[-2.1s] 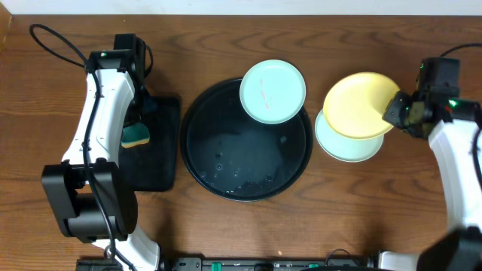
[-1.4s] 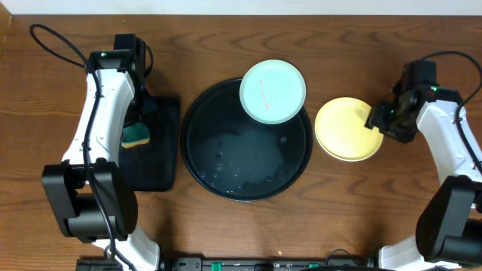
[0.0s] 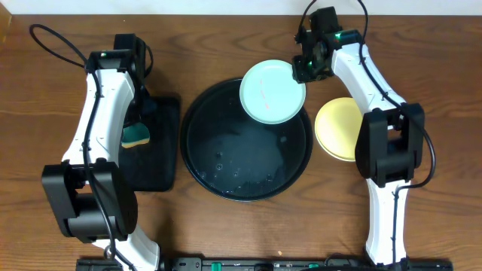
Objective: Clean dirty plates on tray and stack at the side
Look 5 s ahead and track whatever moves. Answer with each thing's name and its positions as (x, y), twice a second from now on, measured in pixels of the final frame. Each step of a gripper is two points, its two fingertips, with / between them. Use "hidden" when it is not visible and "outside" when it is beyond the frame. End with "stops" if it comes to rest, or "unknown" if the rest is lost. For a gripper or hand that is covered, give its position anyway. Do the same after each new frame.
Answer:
mint green plate: (273, 91) (273, 91) (263, 97) (254, 107) (252, 132) (249, 135) stops
green and yellow sponge: (135, 132) (135, 132) (138, 131) (146, 128) (178, 120) (211, 120) (230, 137) (249, 143) (236, 141) (244, 142) (242, 139)
robot's left gripper: (130, 121)/(131, 120) (130, 121)/(131, 120) (130, 121)/(132, 120) (141, 116)/(143, 116) (175, 108)/(177, 107) (214, 108)/(215, 108) (235, 131)/(236, 131) (255, 134)/(257, 134) (230, 133)/(231, 133) (244, 134)/(245, 134) (247, 134)/(249, 134)
robot's right gripper: (295, 76)/(304, 75) (299, 76)/(302, 76) (298, 82)/(298, 82) (287, 97)/(287, 97) (283, 124)/(283, 124) (278, 131)/(278, 131) stops

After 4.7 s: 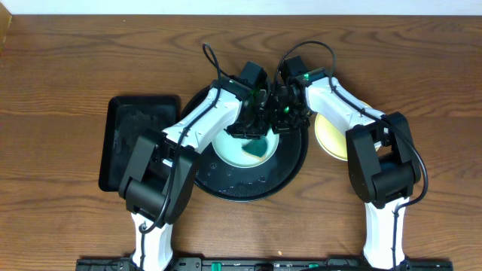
mint green plate: (246, 136) (246, 136) (246, 136) (246, 136) (246, 136) (246, 136) (246, 136) (246, 136) (246, 130) (251, 113) (256, 102)
green and yellow sponge: (255, 143) (233, 136) (239, 141) (242, 141) (244, 142) (240, 141) (231, 138) (193, 127) (158, 120) (146, 121) (146, 121)
robot's left gripper: (259, 136)/(261, 136) (232, 130)/(233, 130) (245, 134)/(247, 134) (244, 132)/(245, 133) (237, 131)/(239, 131) (248, 132)/(249, 132) (228, 130)/(229, 130) (205, 106)/(207, 106) (145, 107)/(146, 106) (139, 107)/(140, 107) (139, 107)/(140, 107)
robot's right gripper: (275, 132)/(275, 132) (275, 132)/(275, 132) (275, 132)/(275, 132) (275, 132)/(275, 132) (275, 132)/(275, 132) (275, 133)/(275, 133) (275, 133)/(275, 133) (275, 133)/(275, 133) (281, 113)/(281, 113) (274, 102)/(274, 102) (278, 93)/(278, 93)

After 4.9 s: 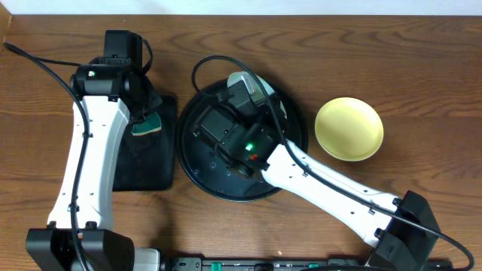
mint green plate: (257, 101) (255, 109) (254, 116) (262, 118) (322, 115) (347, 122) (349, 128) stops
green and yellow sponge: (146, 121) (146, 122) (146, 123) (145, 125) (145, 127) (145, 127) (143, 131) (143, 142) (146, 153) (146, 150) (146, 148)
robot's left gripper: (139, 107)/(141, 107) (139, 109)/(140, 108) (139, 109)/(140, 109) (139, 112)/(140, 111) (139, 113)/(140, 113) (139, 114)/(140, 113) (139, 114)/(140, 114) (139, 132)/(141, 131) (140, 144)/(147, 141) (134, 142)/(147, 138) (96, 113)/(127, 99)
robot's right gripper: (276, 95)/(276, 95) (280, 90)/(280, 90) (273, 102)/(273, 102) (293, 105)/(293, 105) (365, 111)/(365, 111) (383, 128)/(384, 129) (371, 127)/(386, 133) (345, 96)/(368, 99) (344, 100)/(368, 104) (345, 100)/(368, 103) (371, 68)/(418, 70)

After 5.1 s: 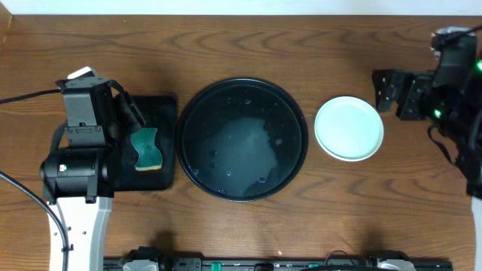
robot's left gripper: (95, 113)/(127, 99) (95, 113)/(127, 99) (95, 114)/(127, 99) (95, 114)/(127, 100) (95, 114)/(127, 100) (95, 114)/(127, 100) (95, 114)/(127, 100) (92, 121)/(124, 106) (108, 146)/(139, 137) (121, 158)/(152, 152) (122, 157)/(152, 152)
robot's right gripper: (376, 71)/(424, 73) (379, 80)/(429, 82) (364, 86)/(413, 78) (345, 150)/(387, 140) (340, 160)/(380, 151) stops

